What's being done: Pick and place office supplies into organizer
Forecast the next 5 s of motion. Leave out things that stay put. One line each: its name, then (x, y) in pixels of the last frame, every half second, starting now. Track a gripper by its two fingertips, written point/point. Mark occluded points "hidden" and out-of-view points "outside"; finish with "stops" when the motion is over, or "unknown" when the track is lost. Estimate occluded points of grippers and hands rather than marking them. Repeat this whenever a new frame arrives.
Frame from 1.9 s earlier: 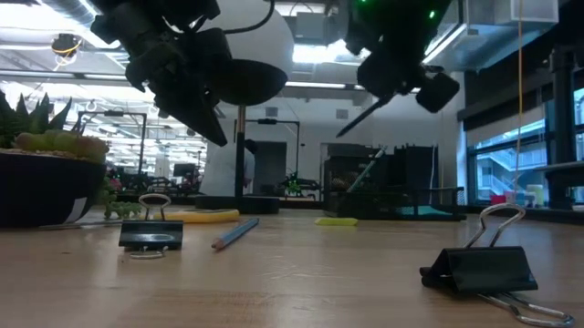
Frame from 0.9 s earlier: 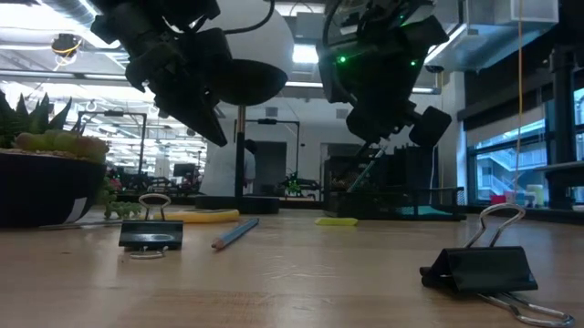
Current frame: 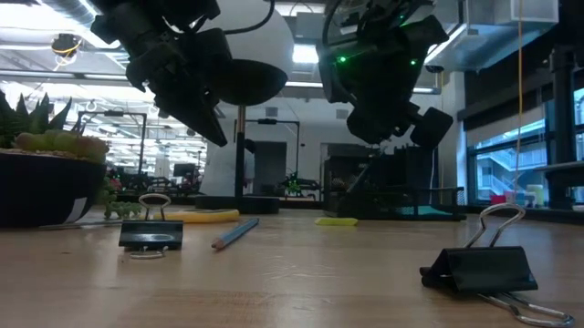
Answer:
black binder clip: (488, 270) (488, 270) (488, 270) (488, 270) (488, 270) (488, 270) (474, 244) (439, 180) (404, 117) (385, 114) (377, 153)
robot's left gripper: (226, 145)/(221, 143) (225, 145)/(221, 143) (226, 145)/(222, 142) (230, 142)/(226, 139) (234, 138)/(231, 135) (238, 135)/(235, 131) (238, 135)/(236, 131) (239, 135)/(236, 131) (239, 135)/(236, 131) (248, 126)/(245, 123) (250, 124)/(247, 121)
robot's right gripper: (384, 139)/(375, 134) (380, 126)/(370, 119) (400, 119)/(392, 111) (402, 36)/(381, 50) (471, 29)/(425, 53) (513, 160)/(444, 160) (500, 247)/(450, 231) (475, 227)/(472, 227) (411, 101)/(410, 101) (368, 93)/(368, 93) (369, 147)/(369, 147)

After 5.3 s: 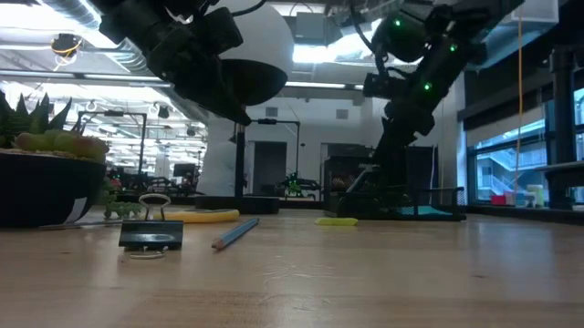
black binder clip: (371, 176) (377, 186) (381, 195) (382, 200) (382, 200) (382, 200) (382, 200) hidden hidden hidden (382, 200)
yellow eraser: (336, 221) (336, 221) (336, 221) (336, 221) (336, 221) (336, 221) (336, 221) (336, 221) (337, 222) (343, 202) (353, 176)
robot's right gripper: (373, 164)/(373, 164) (380, 183)/(380, 183) (380, 184)/(380, 183) (365, 167)/(367, 166) (337, 118)/(336, 121) (325, 142)/(323, 145) (331, 218)/(327, 212) (333, 230)/(330, 224) (334, 230)/(332, 227) (338, 221)/(336, 219) (352, 163)/(351, 162)

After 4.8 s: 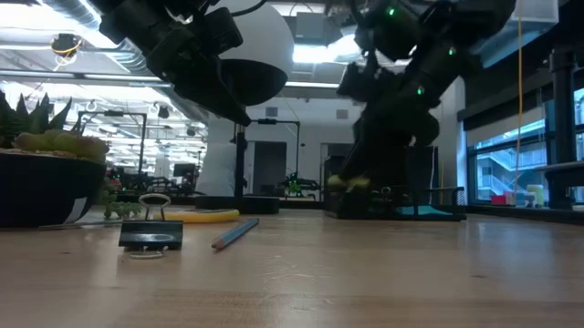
yellow eraser: (348, 181) (362, 168) (364, 189) (362, 193) (362, 194) (363, 204) stops
robot's left gripper: (250, 124)/(247, 121) (250, 123)/(247, 121) (250, 124)/(247, 121) (251, 123)/(247, 121) (251, 123)/(247, 121) (251, 123)/(247, 121) (251, 123)/(247, 121) (248, 113)/(242, 106) (276, 119)/(268, 106) (276, 197)/(267, 184) (240, 199)/(239, 191)
robot's right gripper: (341, 181)/(339, 180) (356, 167)/(356, 166) (360, 190)/(359, 187) (360, 194)/(360, 191) (360, 194)/(360, 191) (361, 195)/(360, 191) (339, 158)/(339, 156) (323, 133)/(319, 133) stops

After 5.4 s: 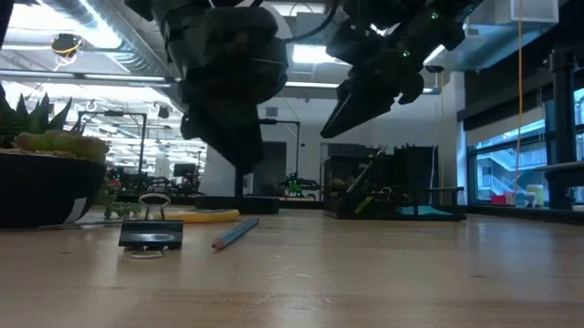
robot's left gripper: (253, 172)/(261, 163) (256, 173)/(266, 165) (306, 151)/(315, 144) (350, 171)/(361, 163) (364, 164)/(375, 157) (365, 164)/(375, 157) (361, 167)/(383, 151) (308, 174)/(335, 163) (260, 180)/(290, 174) (222, 228)/(254, 231) (224, 230)/(255, 233)
robot's right gripper: (327, 136)/(322, 136) (349, 153)/(343, 153) (369, 166)/(362, 165) (416, 184)/(408, 183) (417, 184)/(408, 183) (424, 186)/(415, 185) (446, 189)/(435, 188) (434, 187)/(424, 186) (411, 183)/(402, 182) (405, 181)/(396, 180) (405, 181)/(396, 180)

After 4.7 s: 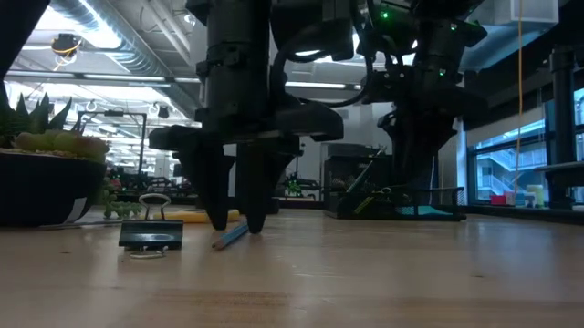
blue pencil: (235, 233) (235, 233) (230, 233) (220, 231) (224, 229) (243, 229) (253, 229) (267, 228) (277, 226) (282, 225) (288, 224)
black binder clip: (151, 231) (151, 231) (151, 231) (118, 229) (69, 226) stops
robot's left gripper: (218, 238)/(249, 241) (227, 230)/(257, 232) (221, 231)/(246, 233) (227, 232)/(237, 233) (236, 232)/(237, 232) (237, 231)/(236, 232) (248, 232)/(248, 232) (269, 230)/(269, 231) (274, 228)/(274, 229) (286, 226)/(286, 227) (289, 226)/(289, 226)
robot's right gripper: (405, 181)/(396, 180) (405, 181)/(396, 180) (405, 181)/(396, 180) (404, 181)/(396, 180) (418, 181)/(407, 182) (428, 157)/(410, 163) (417, 129)/(390, 133) (420, 163)/(400, 164) (426, 175)/(407, 177) (407, 213)/(390, 209) (391, 226)/(376, 220)

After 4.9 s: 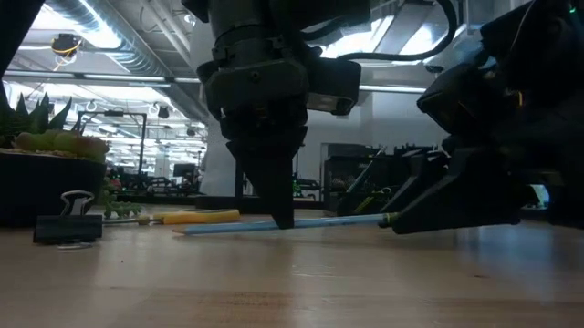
blue pencil: (288, 224) (288, 224) (286, 225) (285, 225) (286, 216) (290, 191) (292, 188) (295, 193) (307, 177) (313, 149) (314, 135)
robot's left gripper: (289, 226)/(289, 226) (289, 226)/(289, 226) (289, 226)/(289, 227) (287, 226)/(289, 228) (274, 229)/(274, 227) (290, 172)/(289, 161) (285, 171)/(284, 161) (301, 114)/(300, 104) (270, 137)/(268, 132) (282, 120)/(282, 116) (282, 120)/(282, 117)
robot's right gripper: (392, 227)/(377, 221) (387, 224)/(378, 220) (384, 223)/(381, 221) (385, 223)/(381, 222) (385, 223)/(382, 222) (385, 225)/(382, 223) (386, 226)/(383, 225) (387, 229)/(383, 227) (389, 203)/(386, 201) (391, 165)/(388, 163) (391, 163)/(388, 161)

